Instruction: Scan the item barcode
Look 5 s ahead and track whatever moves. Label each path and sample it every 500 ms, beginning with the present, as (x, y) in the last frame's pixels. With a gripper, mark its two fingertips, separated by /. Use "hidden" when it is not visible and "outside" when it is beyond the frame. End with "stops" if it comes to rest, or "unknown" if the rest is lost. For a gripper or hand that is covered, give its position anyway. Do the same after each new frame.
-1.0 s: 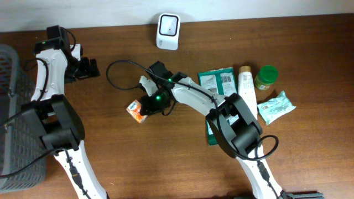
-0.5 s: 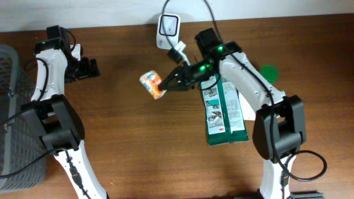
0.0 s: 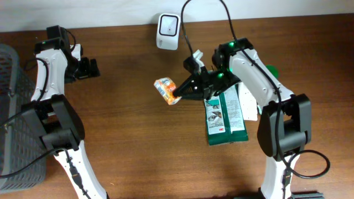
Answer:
small orange tissue packet: (168, 91) (171, 97) hidden (170, 18) (192, 37) (230, 80) (246, 102) stops
robot's right gripper: (175, 94)/(175, 94) (175, 96)/(175, 96) (182, 6)/(182, 6) (176, 21)/(176, 21) (174, 20)/(174, 20) (236, 85)/(236, 85) (235, 79)/(249, 78) (235, 97)/(267, 90) (252, 82)/(285, 79) (242, 119)/(270, 114) (241, 121)/(268, 116)

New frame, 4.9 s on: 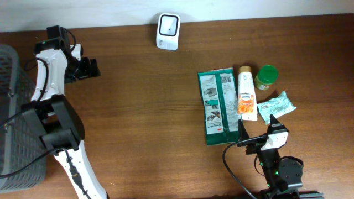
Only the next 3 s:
robot's left gripper: (71, 79)/(95, 74) (71, 79)/(95, 74) (61, 41)/(94, 38) (68, 67)/(106, 67) (84, 121)/(117, 121) (87, 129)/(119, 129) (87, 129)/(119, 129)

